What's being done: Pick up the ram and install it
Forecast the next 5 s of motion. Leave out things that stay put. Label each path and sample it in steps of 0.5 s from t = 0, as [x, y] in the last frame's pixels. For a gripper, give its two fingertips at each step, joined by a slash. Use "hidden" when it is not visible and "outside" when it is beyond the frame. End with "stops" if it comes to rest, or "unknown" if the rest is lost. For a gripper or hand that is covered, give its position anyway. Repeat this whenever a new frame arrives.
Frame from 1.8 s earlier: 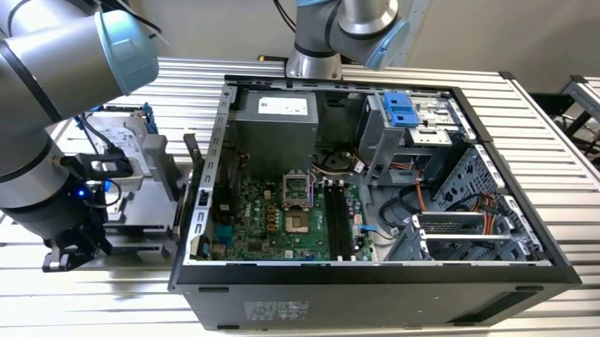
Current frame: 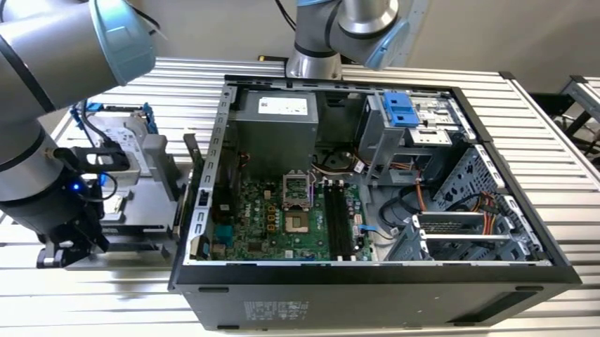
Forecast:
RAM stick: [107, 247] [106, 246] [105, 245] [104, 244] [103, 242] [102, 240] [100, 238] [98, 236] [96, 233] [94, 231] [92, 228]
gripper: [101, 248]/[101, 248] [100, 246]/[100, 246] [99, 245]/[99, 245] [98, 245]/[98, 245] [97, 244]/[97, 244] [96, 242]/[96, 242] [94, 241]/[94, 241] [92, 238]/[92, 238] [89, 235]/[89, 235] [86, 231]/[86, 231] [83, 228]/[83, 228]

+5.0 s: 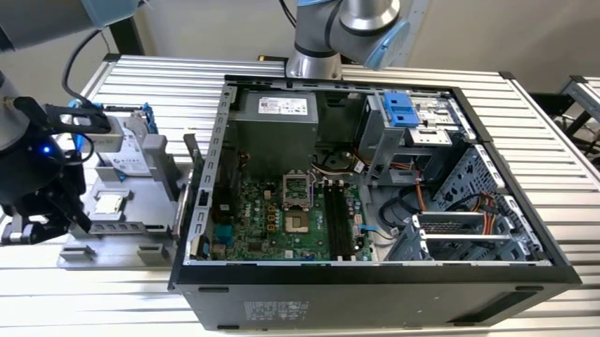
RAM stick: [92, 228] [89, 224] [85, 220] [83, 216] [79, 212] [76, 207] [72, 201] [68, 197] [65, 192] [61, 187] [57, 183]
gripper: [83, 228]/[83, 228] [80, 224]/[80, 224] [77, 221]/[77, 221] [73, 217]/[73, 217] [69, 213]/[69, 213] [65, 208]/[65, 208] [61, 203]/[61, 203] [56, 198]/[56, 198] [52, 193]/[52, 193] [47, 188]/[47, 188] [43, 183]/[43, 183]

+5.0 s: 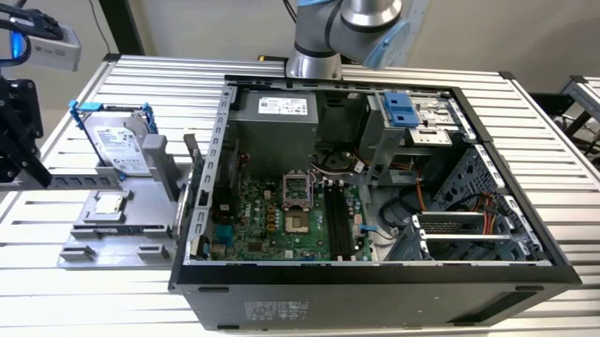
RAM stick: [57, 183] [53, 177] [49, 171] [45, 167] [44, 165] [44, 165] [50, 165] [58, 165] [68, 165] [79, 166] [89, 166]
gripper: [43, 183]/[43, 183] [38, 178]/[38, 178] [33, 172]/[33, 172] [28, 167]/[28, 167] [27, 166]/[27, 166] [27, 166]/[27, 166] [35, 166]/[35, 166] [44, 166]/[44, 166] [55, 166]/[55, 166] [66, 166]/[66, 166] [77, 166]/[77, 166]

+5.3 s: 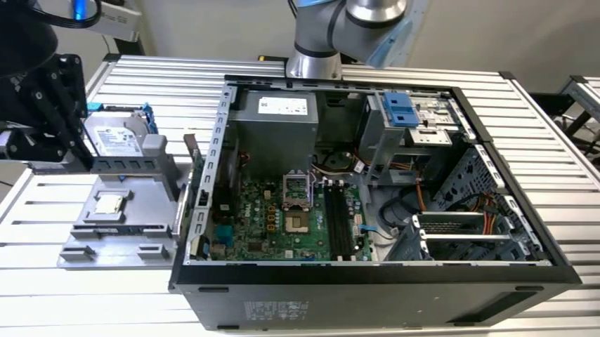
RAM stick: [96, 166] [109, 166] [121, 166] [133, 166] [146, 166] [160, 166] [173, 166] [187, 167] [202, 167] [217, 167] [230, 167]
gripper: [85, 166]/[85, 166] [97, 166]/[97, 166] [110, 167]/[110, 167] [122, 167]/[122, 167] [136, 167]/[136, 167] [150, 167]/[150, 167] [165, 167]/[165, 167] [180, 167]/[180, 167] [194, 167]/[194, 167] [208, 167]/[208, 167] [222, 168]/[222, 168]

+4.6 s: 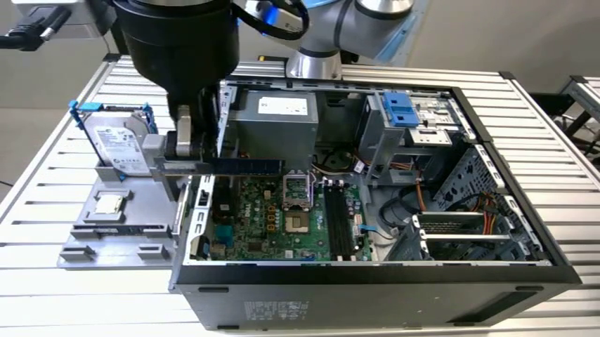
RAM stick: [220, 167] [233, 167] [245, 167] [257, 167] [271, 167] [285, 167] [298, 167] [314, 167] [329, 167] [344, 168] [359, 168]
gripper: [211, 167]/[211, 167] [225, 168]/[225, 168] [237, 168]/[237, 168] [249, 168]/[249, 168] [260, 168]/[260, 168] [276, 168]/[276, 168] [288, 168]/[288, 168] [303, 168]/[303, 168] [319, 168]/[319, 168] [334, 169]/[334, 169] [348, 169]/[348, 169]

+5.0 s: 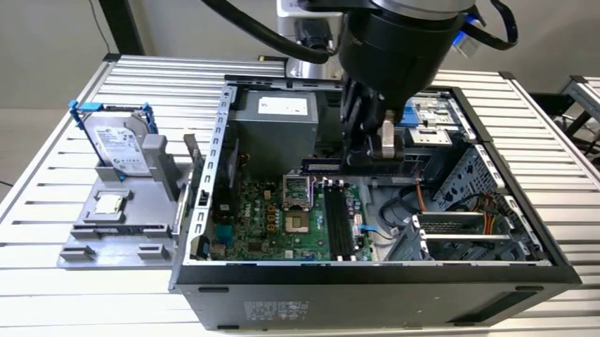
RAM stick: [359, 168] [367, 168] [374, 168] [383, 168] [394, 168] [406, 168] [415, 168] [415, 165] [414, 162] [413, 159] [410, 151]
gripper: [348, 169]/[348, 169] [356, 169]/[356, 169] [361, 169]/[361, 169] [369, 169]/[369, 169] [381, 169]/[381, 169] [393, 169]/[393, 169] [402, 169]/[402, 169] [402, 169]/[402, 169] [401, 166]/[401, 166] [399, 160]/[399, 160] [396, 152]/[396, 152]

